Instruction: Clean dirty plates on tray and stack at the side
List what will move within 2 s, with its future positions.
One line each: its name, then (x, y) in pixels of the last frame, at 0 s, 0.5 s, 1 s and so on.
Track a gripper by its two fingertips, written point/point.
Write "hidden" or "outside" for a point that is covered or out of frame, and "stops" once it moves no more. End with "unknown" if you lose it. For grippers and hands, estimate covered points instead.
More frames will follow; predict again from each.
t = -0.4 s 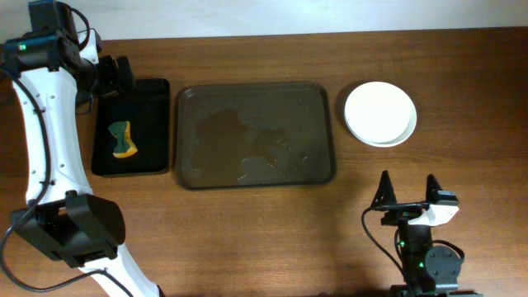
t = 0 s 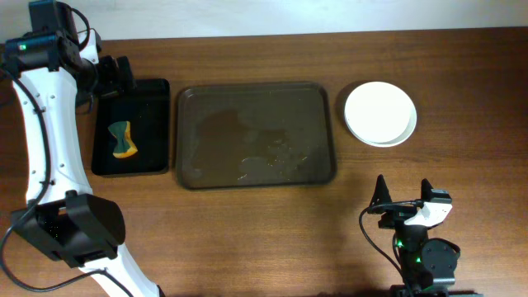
robot's left gripper: (92, 97)/(134, 84) (83, 74)/(142, 68) (113, 178)/(162, 174) (125, 188)/(171, 189) (125, 188)/(171, 189)

